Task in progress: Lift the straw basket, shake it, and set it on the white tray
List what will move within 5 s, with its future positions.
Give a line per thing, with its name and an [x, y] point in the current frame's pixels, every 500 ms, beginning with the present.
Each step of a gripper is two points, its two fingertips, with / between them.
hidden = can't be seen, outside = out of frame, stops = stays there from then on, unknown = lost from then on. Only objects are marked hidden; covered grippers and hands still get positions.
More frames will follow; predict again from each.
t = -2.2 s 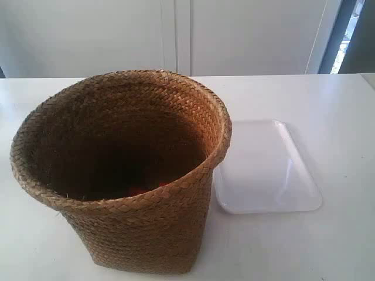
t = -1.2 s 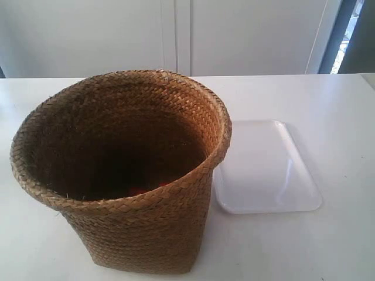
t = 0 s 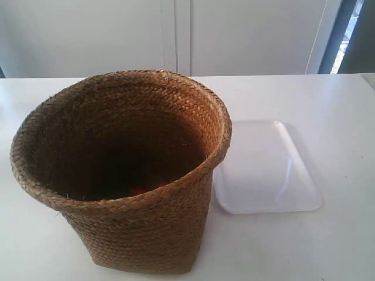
robot's left gripper: outside outside outside outside outside outside/[10, 72] [7, 98]/[36, 89] [25, 112]/[53, 106] [36, 129]/[64, 123] [44, 138]/[71, 132] [54, 137]/[68, 133]
robot's right gripper: outside outside outside [277, 40]/[285, 41] [228, 46]/[249, 49] [198, 80]/[231, 83] [178, 104]/[216, 104] [181, 122]/[220, 122] [182, 131]/[220, 130] [183, 141]/[221, 142] [189, 137]/[211, 138]

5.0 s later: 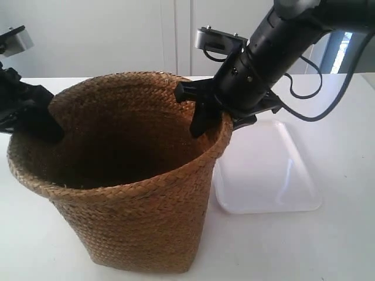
woven straw basket: [123, 169] [117, 156] [115, 133] [118, 126] [123, 123] [127, 122] [130, 125] [131, 127] [131, 119] [125, 85] [119, 126]
pile of red cylinders: hidden [142, 193] [146, 178] [150, 171] [154, 166] [158, 163] [159, 165] [159, 168] [163, 160] [173, 127] [139, 189]
robot's left gripper: [54, 137]/[68, 133] [58, 122]/[67, 118] [32, 91]/[43, 87] [35, 90]/[46, 87] [36, 91]/[47, 89] [58, 84]/[68, 82] [58, 83]/[69, 82] [59, 86]/[70, 85] [59, 89]/[70, 88] [38, 66]/[49, 64] [38, 76]/[48, 75]
robot's right gripper: [189, 137]/[211, 138] [189, 128]/[209, 127] [188, 111]/[210, 107] [194, 103]/[216, 98] [198, 105]/[220, 101] [200, 104]/[222, 98] [203, 110]/[224, 103] [203, 110]/[224, 104] [205, 114]/[226, 108] [201, 91]/[224, 85] [198, 108]/[220, 101]

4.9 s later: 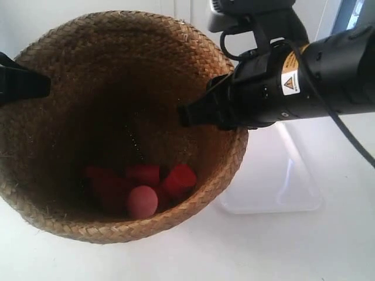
woven straw basket: [119, 126] [117, 126] [115, 125] [113, 124] [112, 125] [107, 127] [108, 127] [109, 123] [103, 121] [103, 126] [99, 127]
pile of red cylinders: [139, 189] [139, 187] [139, 185] [139, 183] [138, 183] [134, 183] [135, 183] [139, 178] [131, 175] [125, 183] [120, 181]
robot's left gripper: [38, 76]/[48, 75] outside [19, 60]/[30, 58] [19, 60]/[30, 58] [19, 60]/[30, 58] [21, 66]/[31, 64] [17, 26]/[27, 24] [31, 63]/[41, 61] outside [14, 54]/[25, 53] [14, 55]/[25, 54]
robot's right gripper: [198, 108]/[220, 101] [196, 22]/[225, 17] [192, 95]/[217, 88] [192, 101]/[216, 93] [192, 102]/[216, 94] [186, 110]/[209, 103] [173, 69]/[199, 61] [186, 107]/[210, 99] [163, 51]/[192, 43] [178, 112]/[202, 103] [174, 123]/[197, 113]

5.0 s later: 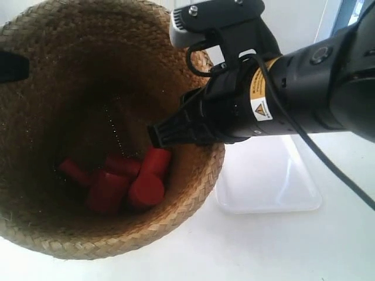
woven straw basket: [99, 127] [100, 126] [102, 126] [104, 117] [107, 96] [111, 74] [116, 80] [112, 102] [103, 117] [110, 131] [148, 98]
pile of red cylinders: [120, 181] [127, 179] [134, 178] [139, 166] [142, 139] [145, 112] [151, 109] [150, 132] [135, 162] [131, 184] [168, 162]
robot's left gripper: [14, 55]/[25, 54] [22, 65]/[33, 64] [7, 32]/[17, 31] [21, 57]/[31, 56] [33, 72]/[43, 71] [13, 17]/[22, 14] [29, 69]/[39, 68] [43, 84]/[52, 83] outside [27, 64]/[36, 63] [80, 35]/[87, 30]
robot's right gripper: [174, 123]/[197, 113] [175, 125]/[198, 115] [190, 97]/[216, 87] [173, 115]/[198, 105] [181, 121]/[205, 111] [167, 79]/[196, 71] [175, 124]/[200, 114] [183, 140]/[208, 129] [168, 37]/[200, 29] [179, 125]/[205, 116] [222, 78]/[249, 71]

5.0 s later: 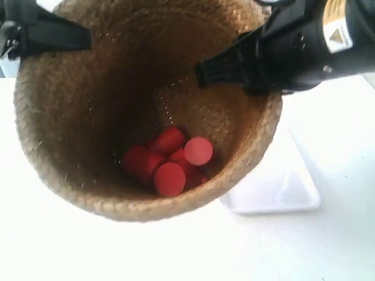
woven straw basket: [148, 98] [227, 71] [277, 95] [274, 104] [273, 107] [274, 107] [275, 108] [278, 109] [279, 108] stops
pile of red cylinders: [168, 162] [224, 136] [271, 153] [268, 160] [264, 163] [265, 163] [266, 164] [268, 166] [269, 164] stops
robot's left gripper: [80, 35]/[87, 30] [161, 29]/[170, 21] [211, 65]/[218, 56] [211, 75]/[219, 66] [212, 77]/[220, 69] [212, 77]/[220, 69] [213, 79]/[221, 71] [214, 80]/[222, 71] [214, 79]/[222, 71] [212, 84]/[226, 69] [208, 86]/[231, 62]
robot's right gripper: [222, 78]/[249, 71] [272, 51]/[295, 44] [300, 68]/[318, 61] [294, 79]/[311, 72] [295, 84]/[310, 76] [297, 83]/[313, 74] [300, 84]/[316, 75] [309, 83]/[325, 73] [309, 82]/[324, 71] [307, 80]/[325, 69] [298, 77]/[328, 62]

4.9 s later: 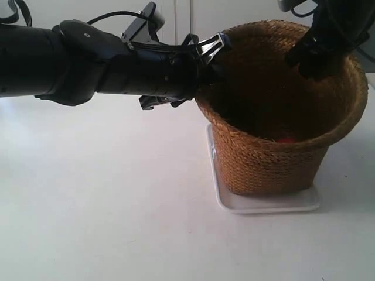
robot's left gripper: [208, 87]/[230, 64] [209, 84]/[232, 60] [206, 91]/[235, 60] [198, 91]/[227, 58] [156, 73]/[184, 42] [67, 10]/[71, 8] outside outside outside outside outside
robot's right gripper: [300, 78]/[328, 63] [293, 72]/[327, 57] [293, 70]/[327, 54] [297, 60]/[333, 45] [308, 51]/[348, 37] outside outside outside stops

